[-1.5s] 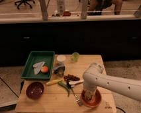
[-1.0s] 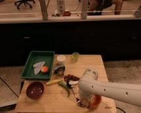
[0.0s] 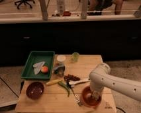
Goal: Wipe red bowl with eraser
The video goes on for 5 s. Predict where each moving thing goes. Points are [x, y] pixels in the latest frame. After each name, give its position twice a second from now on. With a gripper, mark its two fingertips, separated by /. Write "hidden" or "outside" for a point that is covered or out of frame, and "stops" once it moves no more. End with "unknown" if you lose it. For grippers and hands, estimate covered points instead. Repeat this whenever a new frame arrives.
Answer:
small pale eraser: [95, 97] [94, 101] [93, 105] [95, 102] [92, 98] [90, 99] [94, 102] [95, 98] [93, 95] [91, 95] [90, 95]
robot's right gripper: [96, 94]/[95, 93] [87, 96]/[86, 95] [91, 101]/[90, 101] [96, 99]/[95, 98] [94, 94]/[93, 93] [87, 96]/[86, 95] [92, 100]/[91, 99] [96, 95]/[95, 95] [91, 92]/[90, 92] stops

